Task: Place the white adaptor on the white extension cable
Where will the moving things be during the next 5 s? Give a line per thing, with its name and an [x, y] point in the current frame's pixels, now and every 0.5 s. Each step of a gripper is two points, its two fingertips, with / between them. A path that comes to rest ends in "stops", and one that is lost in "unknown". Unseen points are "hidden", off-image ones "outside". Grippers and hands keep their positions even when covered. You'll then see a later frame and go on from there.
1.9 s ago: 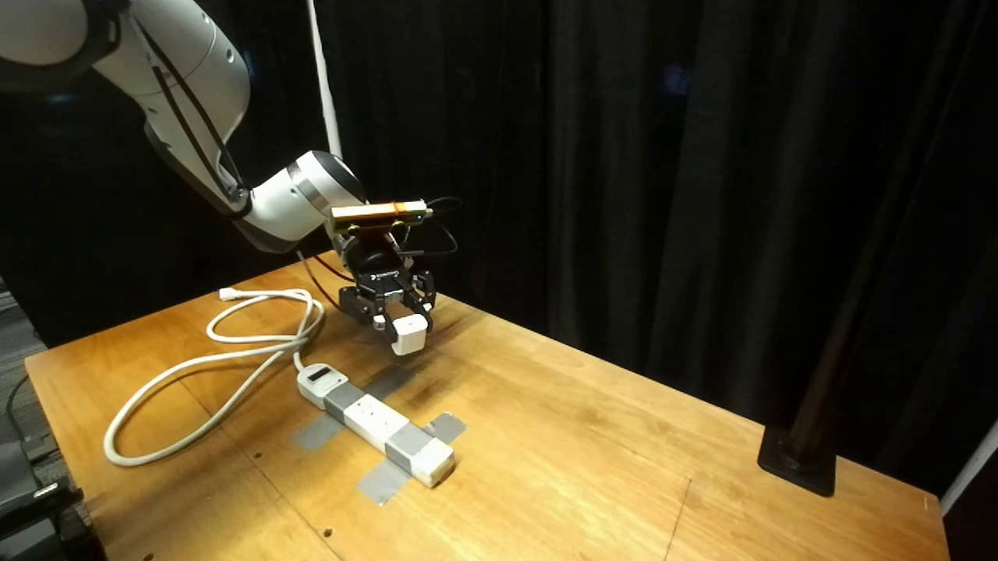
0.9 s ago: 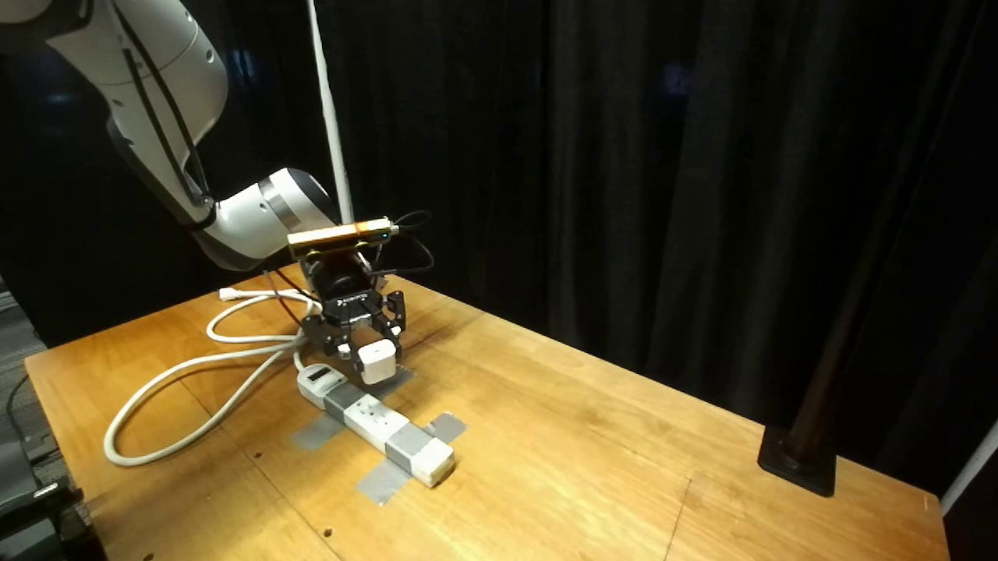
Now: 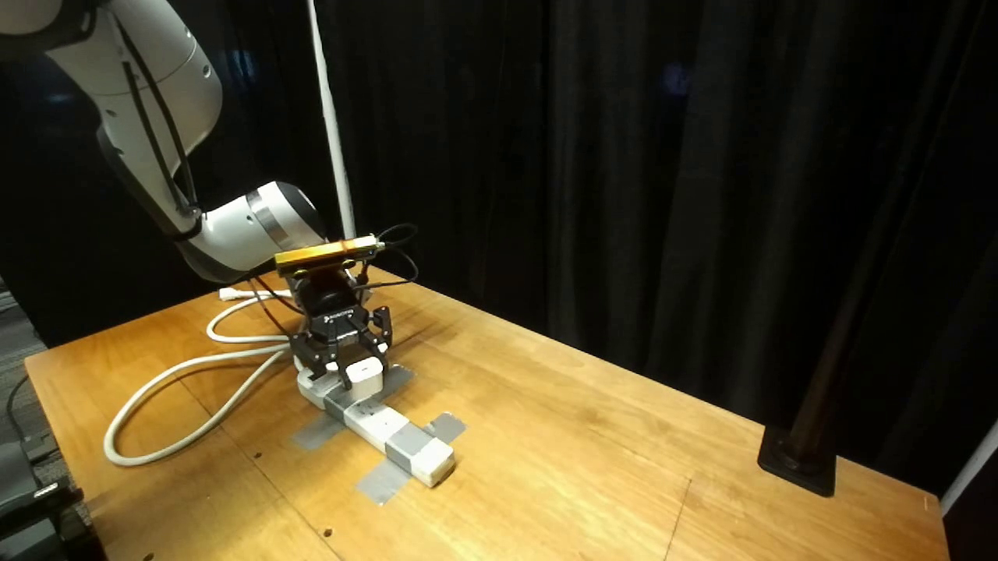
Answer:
gripper: [385, 370]/[353, 383] [384, 376]/[351, 390] [384, 382]/[352, 395] [388, 382]/[356, 396] [390, 380]/[359, 394] [403, 367]/[345, 393] [419, 341]/[356, 356] [412, 289]/[342, 282] [349, 271]/[266, 250] [288, 296]/[216, 266] [214, 319]/[161, 278]

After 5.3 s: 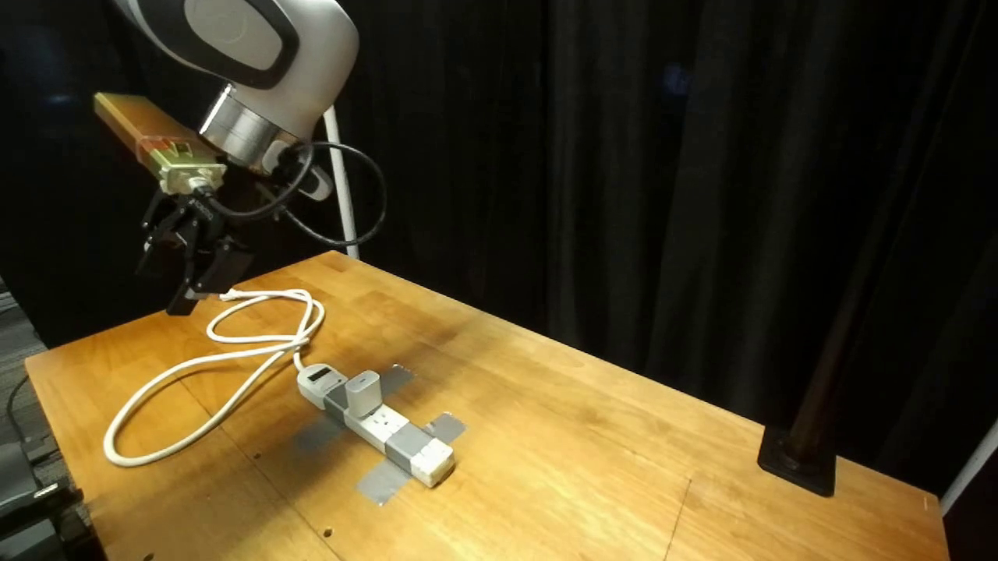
gripper: [177, 314]/[146, 279] [218, 297]/[215, 289] [311, 308]/[310, 305] [350, 354]/[351, 353] [343, 371]/[344, 369] [351, 372]/[352, 371] [361, 374]/[362, 372] stops

